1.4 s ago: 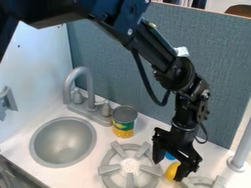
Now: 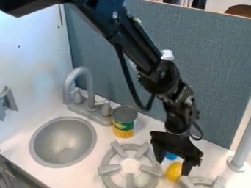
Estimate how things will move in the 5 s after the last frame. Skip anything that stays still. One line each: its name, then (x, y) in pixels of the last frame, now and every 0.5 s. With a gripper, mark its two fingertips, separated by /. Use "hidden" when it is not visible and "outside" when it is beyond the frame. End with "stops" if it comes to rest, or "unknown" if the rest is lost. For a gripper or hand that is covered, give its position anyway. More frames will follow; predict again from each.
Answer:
yellow lemon: (174, 172) (174, 172) (174, 172) (175, 171) (172, 171) (163, 166) (149, 168) (142, 164) (136, 160) (131, 158) (127, 159)
black robot gripper: (160, 162)/(185, 175) (165, 160)/(190, 171) (167, 166)/(192, 177) (167, 167)/(188, 177) (162, 168)/(183, 178) (153, 162)/(174, 173) (139, 164)/(160, 176) (134, 160)/(153, 171) (128, 156)/(146, 167) (121, 157)/(139, 167) (113, 161)/(133, 172)

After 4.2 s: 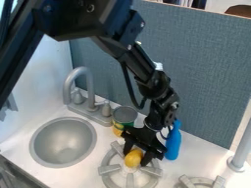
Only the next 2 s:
yellow lemon: (134, 158) (130, 159) (126, 159) (123, 159) (126, 160)
black robot gripper: (126, 154)/(143, 165) (118, 159)/(137, 169) (109, 163)/(131, 173) (102, 166)/(125, 175) (100, 159)/(123, 170)

